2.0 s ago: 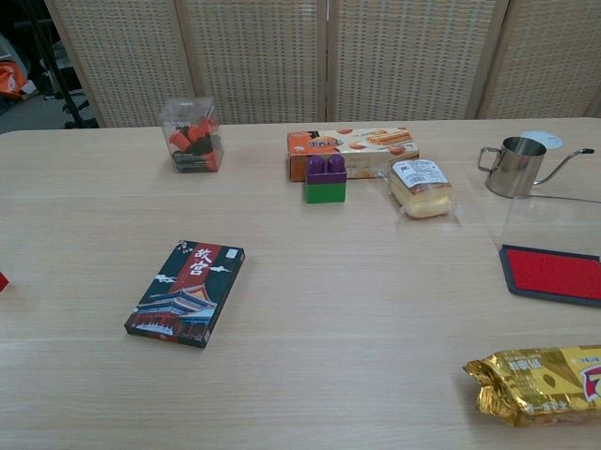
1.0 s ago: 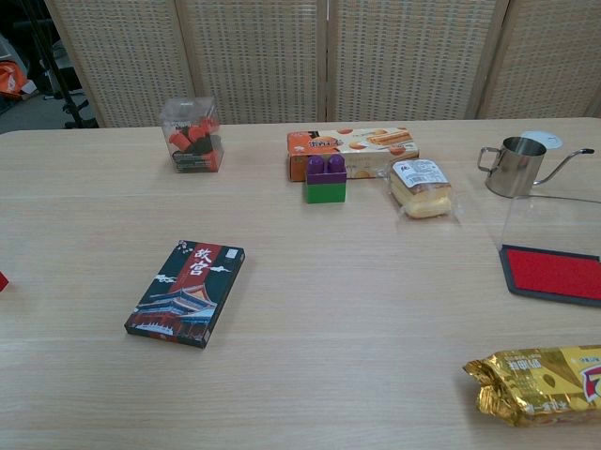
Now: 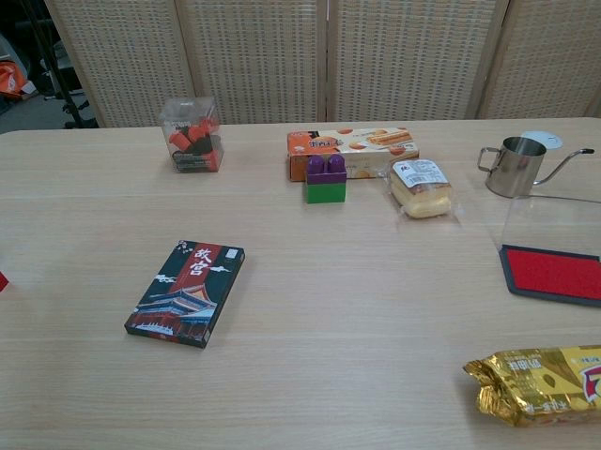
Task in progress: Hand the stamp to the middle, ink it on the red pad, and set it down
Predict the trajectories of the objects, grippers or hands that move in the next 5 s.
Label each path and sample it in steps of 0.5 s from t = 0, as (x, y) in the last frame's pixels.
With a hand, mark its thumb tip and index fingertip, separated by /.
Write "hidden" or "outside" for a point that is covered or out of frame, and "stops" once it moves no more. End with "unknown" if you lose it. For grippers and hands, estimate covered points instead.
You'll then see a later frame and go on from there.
white and red stamp: (2, 280) (2, 279) (3, 258) (100, 166) (235, 157) (311, 198) (309, 230) (312, 240) stops
left robot hand: outside outside outside (85, 157)/(97, 143) (227, 149)/(238, 133) (304, 194)/(316, 176) (306, 228)/(316, 208) (309, 241)/(320, 222) (308, 241)/(322, 214) (306, 232)/(325, 186) (220, 169)/(247, 89)

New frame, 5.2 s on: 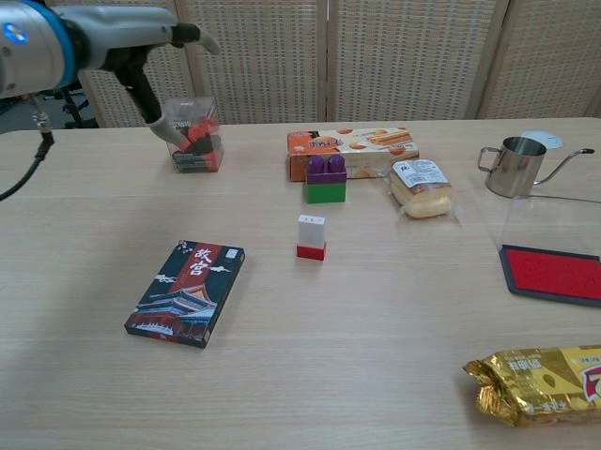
white and red stamp: (312, 237) (312, 237) (312, 237) (312, 237) (312, 237) (312, 237) (312, 237) (312, 237) (312, 237) (316, 240) (305, 218)
right robot hand: outside outside (459, 135)/(406, 44) (413, 169)/(376, 98) (335, 226)/(328, 188) (319, 228)/(318, 200) (310, 237)/(309, 215) (305, 235)/(303, 217) (304, 233)/(303, 217) (312, 236)/(309, 217) (303, 215)/(299, 194)

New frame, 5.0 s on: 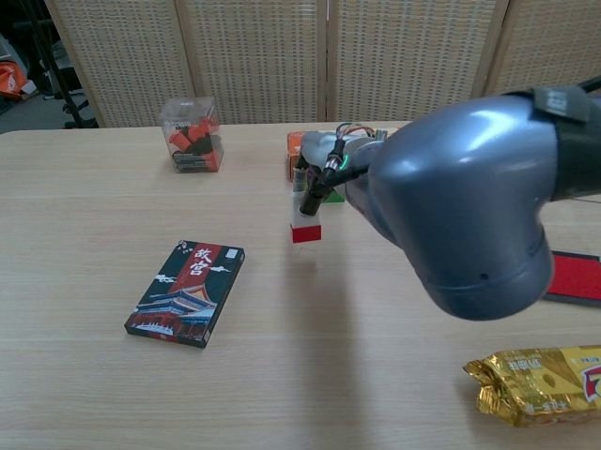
white and red stamp: (305, 218) (397, 142) (500, 185) (558, 220) (571, 240) (564, 250) (563, 258) (563, 260) (564, 241) (526, 211) (456, 224)
right robot hand: (303, 215)/(299, 194) (401, 134)/(391, 114) (506, 174)/(491, 163) (567, 211)/(554, 199) (582, 231)/(568, 220) (575, 243)/(561, 230) (575, 251)/(560, 238) (573, 254)/(557, 242) (575, 233)/(559, 221) (537, 203)/(521, 191) (464, 217)/(450, 204)

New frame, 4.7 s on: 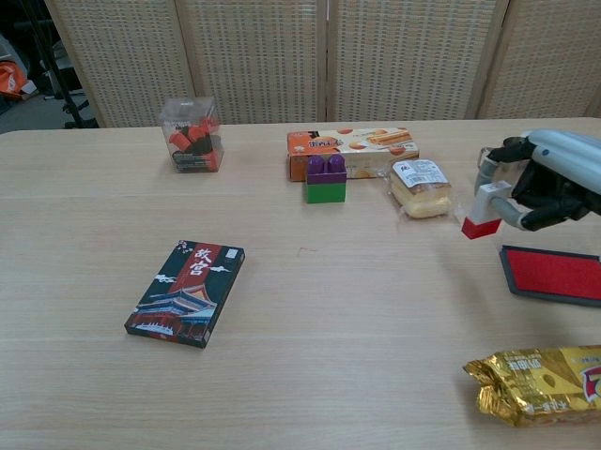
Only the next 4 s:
white and red stamp: (486, 210) (436, 233) (437, 245) (438, 250) stops
right robot hand: (496, 202)/(480, 190) (443, 227)/(430, 213) (444, 241)/(432, 228) (444, 247)/(433, 234) (444, 249)/(431, 233) (446, 250)/(429, 230) (457, 250)/(434, 219) (485, 226)/(457, 177) outside

